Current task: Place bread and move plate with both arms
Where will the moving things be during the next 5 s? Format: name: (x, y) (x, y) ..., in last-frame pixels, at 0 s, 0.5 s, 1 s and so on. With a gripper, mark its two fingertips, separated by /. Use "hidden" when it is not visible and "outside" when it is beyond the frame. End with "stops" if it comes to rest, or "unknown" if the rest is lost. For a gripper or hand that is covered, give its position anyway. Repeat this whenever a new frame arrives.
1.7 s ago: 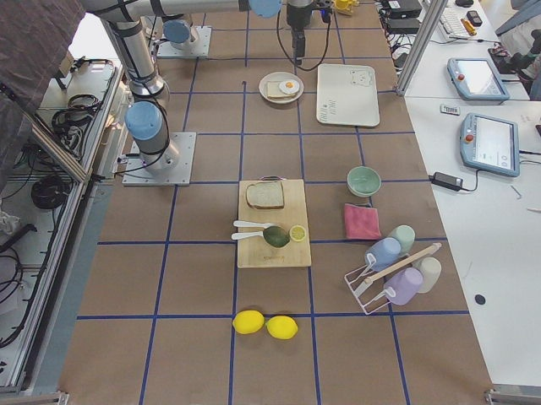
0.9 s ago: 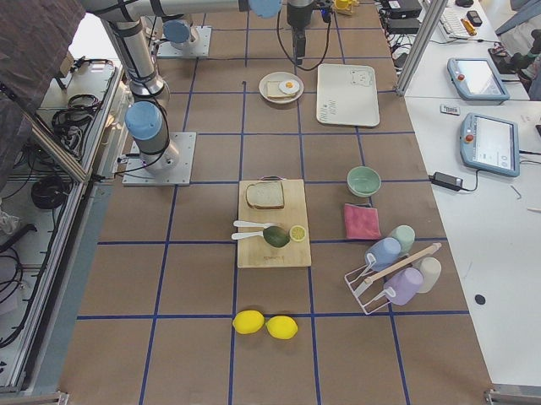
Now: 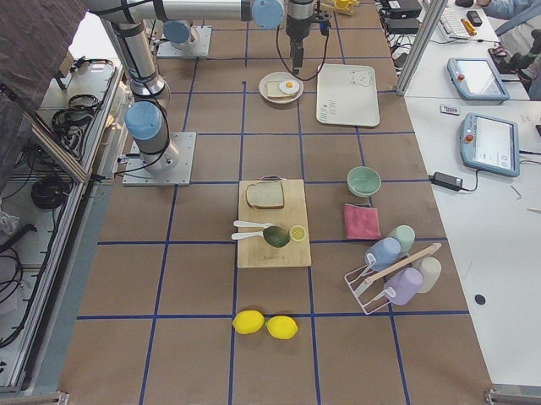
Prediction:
top bread slice: (265, 195) (265, 195) (265, 195) (265, 195) (265, 195) (265, 195) (265, 195) (265, 196) (265, 196) (266, 195) (269, 183)
robot's right gripper: (293, 60)/(295, 76) (292, 81)/(292, 96) (287, 126)/(287, 142) (273, 161)/(273, 174) (267, 173)/(268, 182) (266, 179)/(267, 185) (265, 181)/(266, 187) (264, 184)/(264, 187) (264, 186)/(264, 186) (264, 185)/(264, 185) (265, 179)/(265, 180)

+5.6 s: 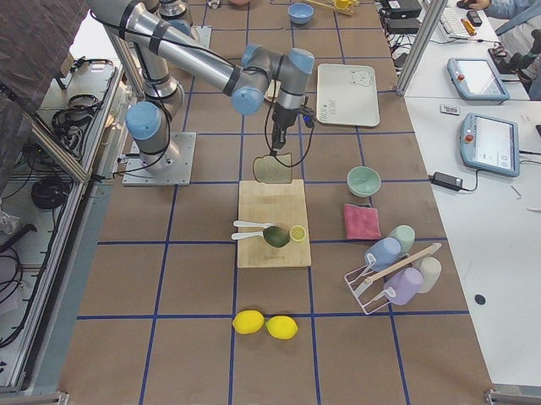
top bread slice: (273, 169) (275, 126) (276, 98) (276, 82) (278, 81) (281, 82) stops
robot's left gripper: outside outside outside outside outside outside outside outside (285, 0)/(287, 9) (293, 27)/(294, 34) (293, 49)/(292, 57)
robot's right gripper: (273, 154)/(273, 154) (277, 114)/(277, 114) (274, 75)/(274, 75) (275, 67)/(275, 67) (276, 70)/(276, 70) (276, 70)/(276, 71) (283, 63)/(282, 69) (298, 64)/(302, 77) (291, 45)/(295, 61) (292, 45)/(295, 61) (294, 57)/(298, 73)

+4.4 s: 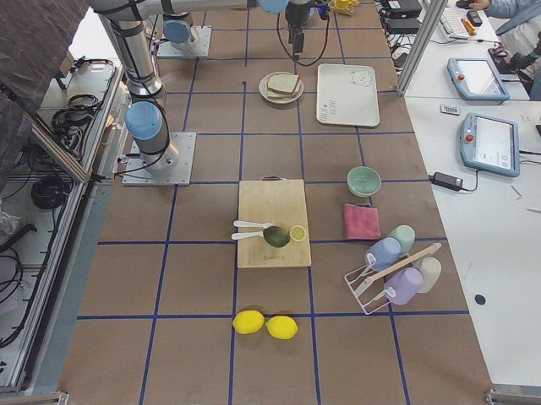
top bread slice: (283, 83) (283, 83) (283, 83) (283, 83) (284, 82) (286, 82) (290, 78) (303, 70) (321, 67) (337, 72) (343, 79)
round cream plate: (281, 88) (281, 88) (281, 88) (281, 88) (282, 87) (284, 86) (288, 83) (301, 74) (318, 71) (334, 76) (341, 83)
bottom bread slice: (281, 89) (281, 89) (281, 89) (281, 89) (282, 89) (284, 88) (288, 85) (301, 76) (318, 74) (334, 78) (341, 85)
robot's left gripper: (292, 23)/(294, 31) (294, 46)/(293, 54) (289, 63)/(288, 69) (285, 69)/(284, 74) (282, 72)/(282, 75) (283, 74)/(282, 74) (288, 66)/(288, 66) (296, 56)/(296, 56) (319, 55)/(319, 56) (339, 65)/(339, 65) (342, 72)/(342, 72)
robot's right gripper: (292, 44)/(295, 60) (293, 55)/(297, 71) (296, 61)/(299, 78) (293, 58)/(296, 74) (291, 57)/(294, 73) (291, 58)/(295, 74) (296, 56)/(300, 73) stops

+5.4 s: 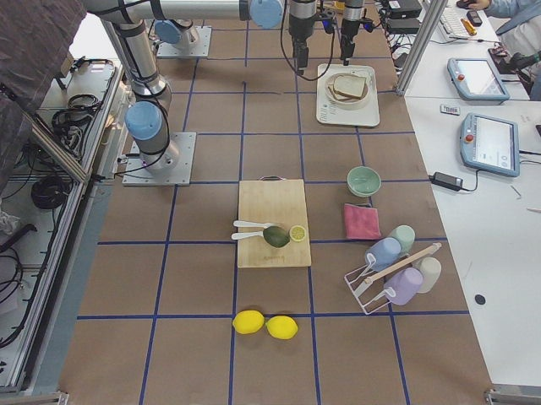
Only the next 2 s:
robot's left gripper: (341, 62)/(344, 67) (333, 23)/(337, 33) outside/(320, 2) outside/(299, 1) outside/(289, 1)

